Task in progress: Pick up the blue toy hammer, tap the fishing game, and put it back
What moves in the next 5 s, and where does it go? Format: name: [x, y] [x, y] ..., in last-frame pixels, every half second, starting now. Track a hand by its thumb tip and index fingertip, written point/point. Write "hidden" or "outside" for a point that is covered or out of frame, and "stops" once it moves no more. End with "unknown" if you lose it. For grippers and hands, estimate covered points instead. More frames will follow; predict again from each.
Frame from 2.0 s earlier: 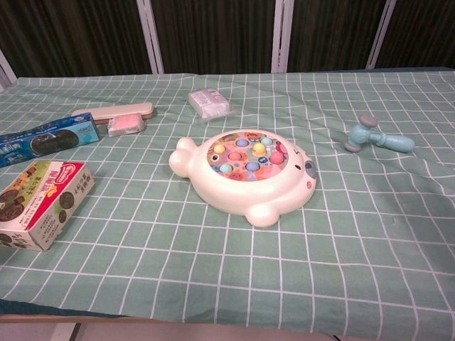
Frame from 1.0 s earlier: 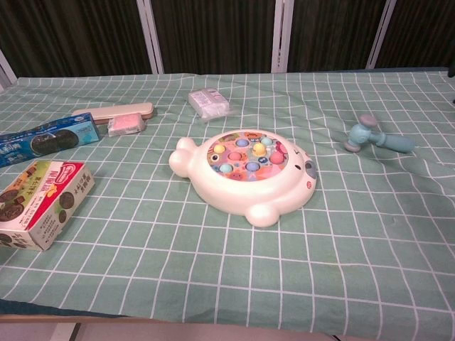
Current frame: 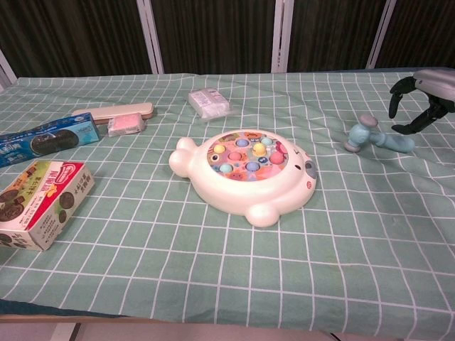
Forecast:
blue toy hammer: [377, 137] [377, 137] [377, 137] [377, 137] [378, 137] [380, 137] [381, 137] [382, 132] [348, 97] [320, 107] [316, 116]
five-fingered robot hand: [392, 127]/[392, 117] [379, 135]/[379, 124] [373, 141]/[374, 130] [373, 140]/[373, 131] [373, 141]/[375, 132] [374, 141]/[377, 132] [375, 142]/[379, 132] [375, 136]/[379, 127] [343, 104]/[345, 92] [312, 114]/[311, 103] [309, 125]/[307, 114]

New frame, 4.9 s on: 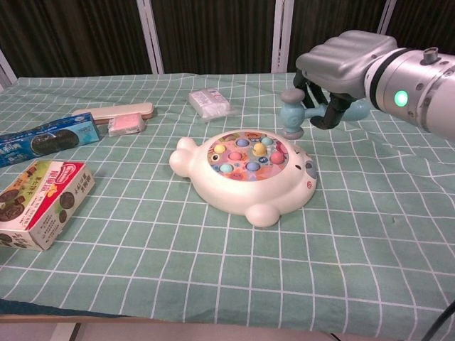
blue toy hammer: [319, 112] [304, 133] [306, 119] [293, 128] [303, 111] [347, 121] [380, 157] [387, 172] [390, 174] [394, 174] [400, 170]
five-fingered robot hand: [311, 121]/[310, 109] [297, 141]/[296, 130] [298, 128]/[297, 117] [287, 137]/[286, 125] [296, 119]/[296, 107] [341, 129]/[341, 117] [374, 164]/[375, 152] [381, 180]/[381, 166] [385, 182]/[385, 167] [388, 181]/[389, 165] [394, 178]/[393, 162]

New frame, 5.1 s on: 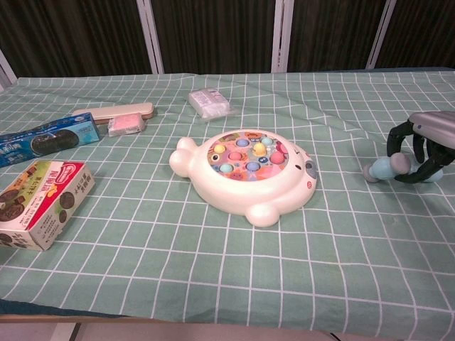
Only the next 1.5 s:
five-fingered robot hand: [395, 178]/[393, 161] [396, 170]/[392, 150] [402, 167]/[396, 141] [417, 159]/[400, 117]

